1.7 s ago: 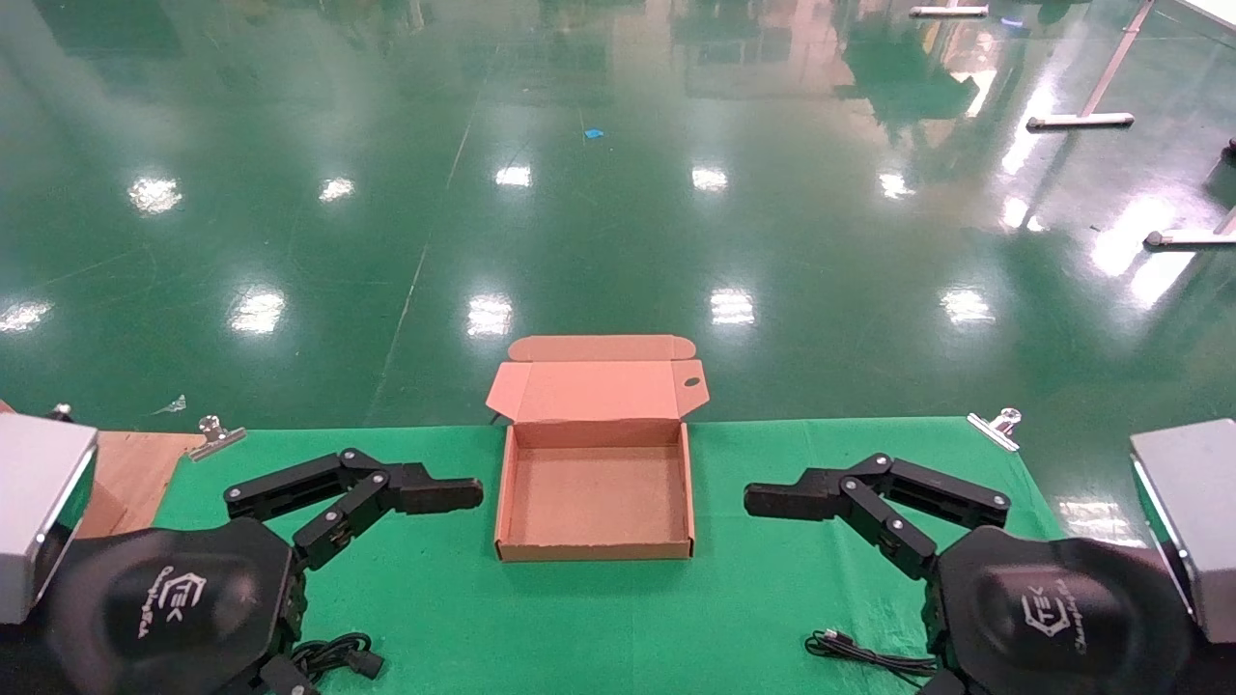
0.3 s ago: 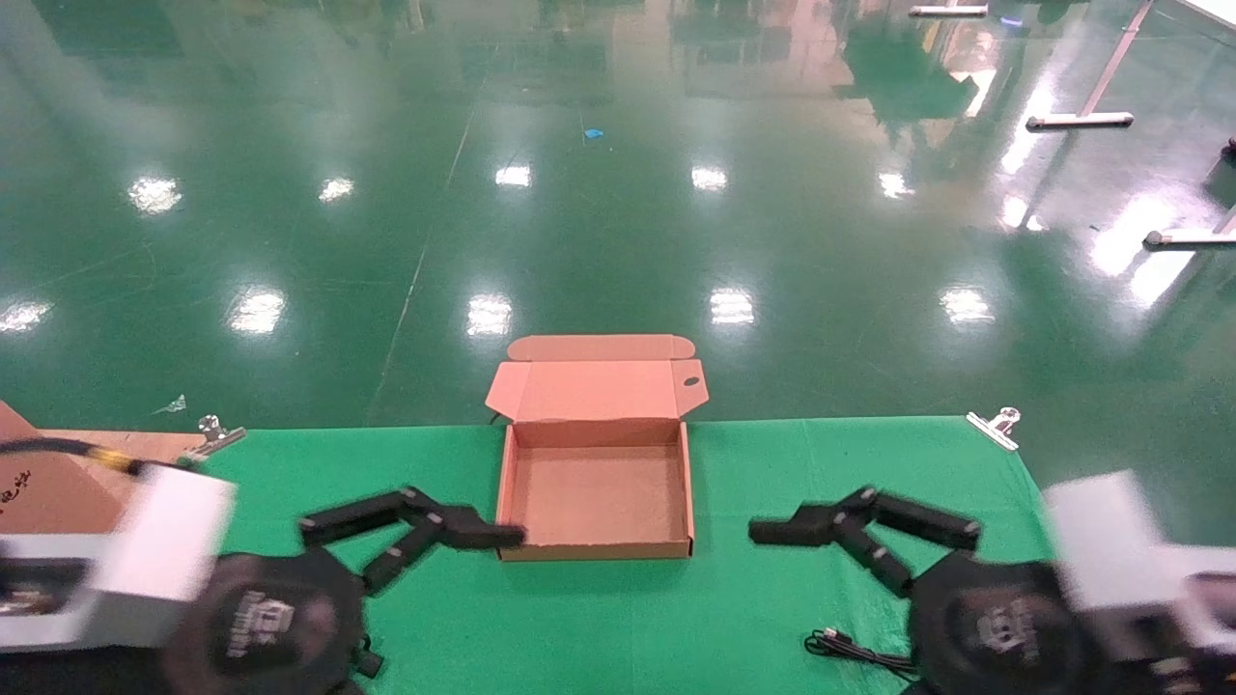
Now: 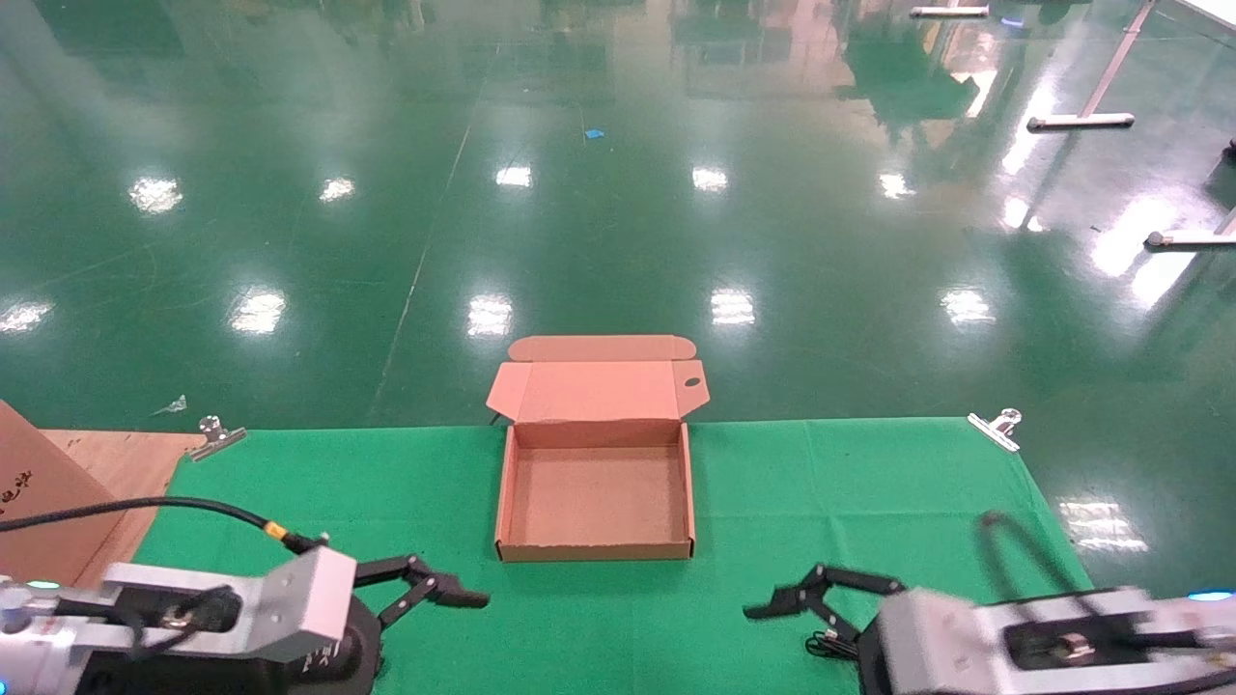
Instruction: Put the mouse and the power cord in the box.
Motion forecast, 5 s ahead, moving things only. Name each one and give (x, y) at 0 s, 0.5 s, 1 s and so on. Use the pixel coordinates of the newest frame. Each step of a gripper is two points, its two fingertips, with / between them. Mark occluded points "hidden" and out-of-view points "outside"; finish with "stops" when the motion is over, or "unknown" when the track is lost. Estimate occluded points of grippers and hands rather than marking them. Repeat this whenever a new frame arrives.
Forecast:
robot's left gripper: outside/(481, 602) outside/(378, 646) outside/(346, 642) outside/(313, 640) outside/(285, 653) outside/(285, 649) outside/(295, 649) outside/(298, 649) outside/(287, 630) outside/(298, 613) outside/(297, 614)
robot's right gripper: outside/(766, 658) outside/(852, 691) outside/(946, 682) outside/(1012, 662) outside/(981, 658) outside/(978, 631) outside/(982, 632) outside/(987, 636) outside/(972, 636) outside/(962, 628) outside/(963, 629)

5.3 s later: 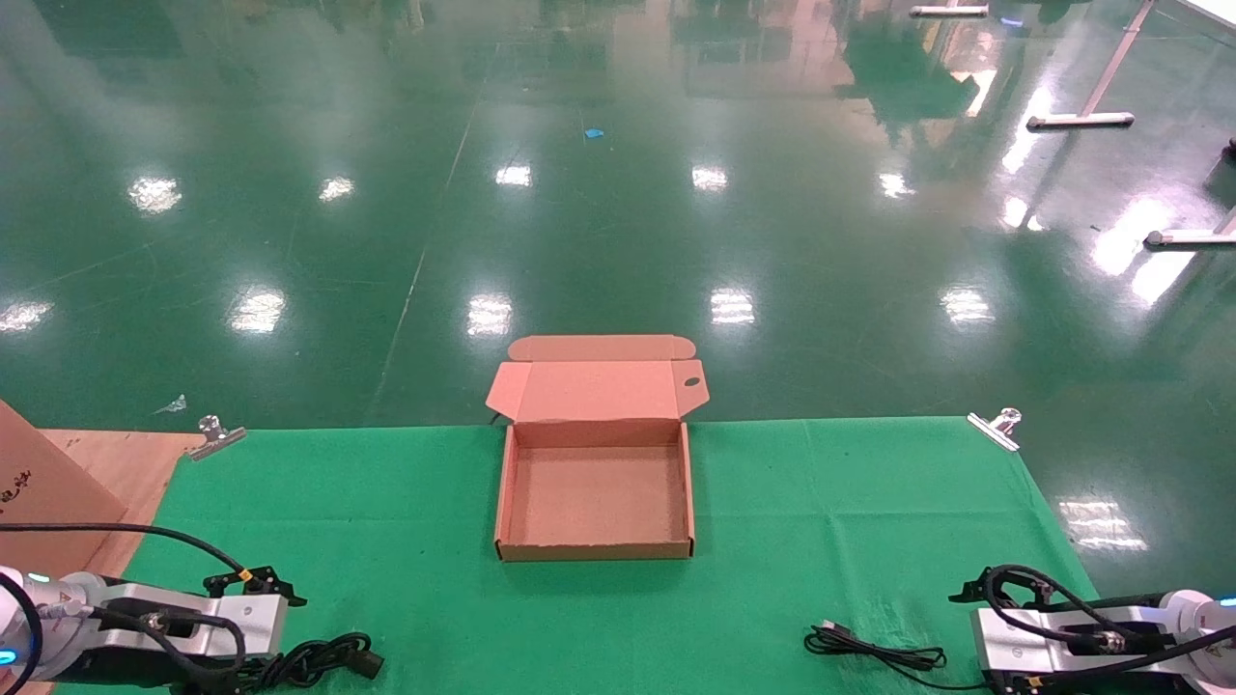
black bundled power cord: (294, 666) (294, 666) (294, 666) (294, 666) (294, 666) (294, 669) (292, 671) (301, 616) (367, 432) (460, 319) (496, 372)
black wired mouse: (1012, 668) (1012, 668) (1012, 668) (1012, 668) (1012, 668) (1012, 668) (1012, 671) (977, 633) (732, 463) (672, 367) (662, 384)
robot's left gripper: outside/(296, 615) outside/(279, 611) outside/(274, 617) outside/(281, 625) outside/(286, 631) (278, 692)/(291, 651) (292, 673)/(296, 659) (309, 604)/(311, 595) (368, 447)/(370, 438) (446, 342)/(448, 333) (488, 359)/(489, 351)
robot's right gripper: outside/(963, 629) (968, 693)/(941, 612) outside/(910, 617) outside/(912, 632) outside/(909, 644) outside/(915, 665) (929, 682)/(925, 670) (901, 585)/(899, 580) (801, 425)/(800, 421) (730, 311)/(728, 306) (727, 311)/(725, 306)

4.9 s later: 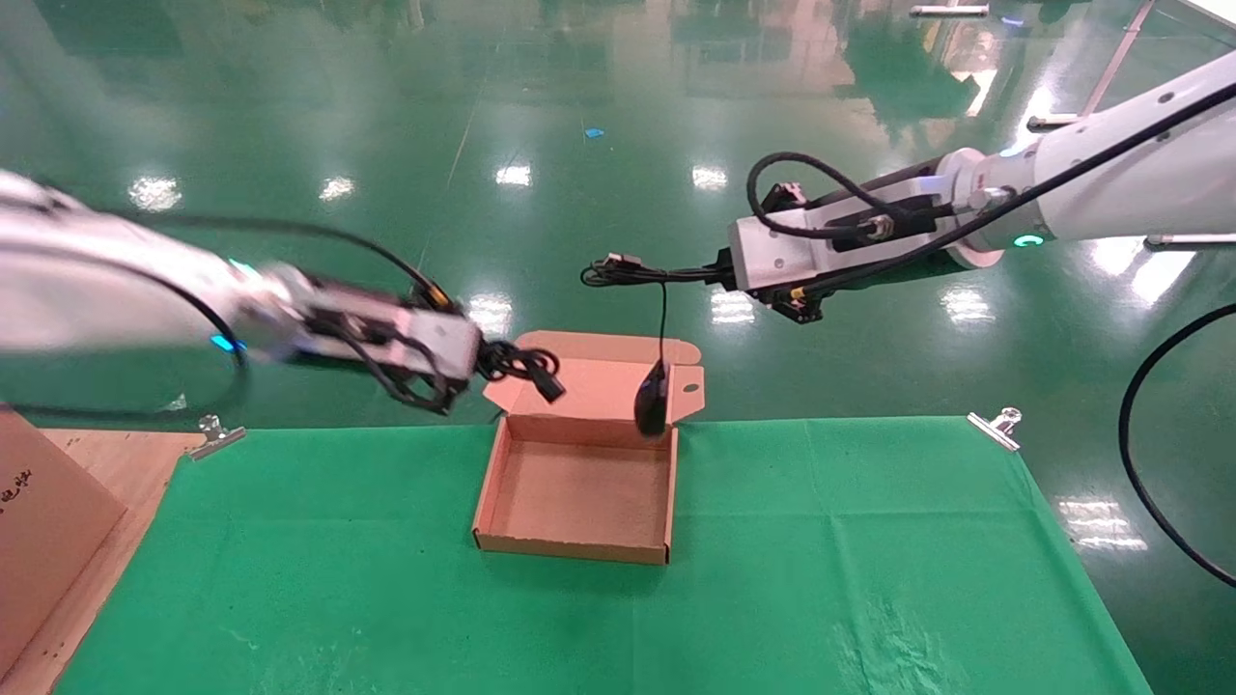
black bundled power cord: (489, 363) (525, 407) (546, 431) (556, 444) (556, 446) (552, 442) stops
black wired mouse: (655, 376) (689, 415) (708, 415) (698, 417) (666, 435) (631, 461) (596, 487) (595, 498) (608, 510) stops
robot's left gripper: (482, 349)/(484, 341) (517, 407)/(518, 399) (540, 436)/(542, 428) (542, 440)/(545, 424) (508, 426)/(512, 386) (388, 423)/(385, 364) (367, 448)/(364, 385) (370, 449)/(367, 386) (396, 455)/(387, 392) (467, 457)/(441, 393) (507, 450)/(472, 379)
robot's right gripper: (723, 308)/(722, 303) (749, 339)/(748, 334) (765, 359)/(764, 355) (748, 355)/(747, 350) (695, 360)/(693, 356) (624, 403)/(623, 399) (626, 431)/(625, 427) (632, 436)/(629, 427) (631, 459)/(623, 427) (615, 517)/(617, 447) (626, 551)/(643, 457)

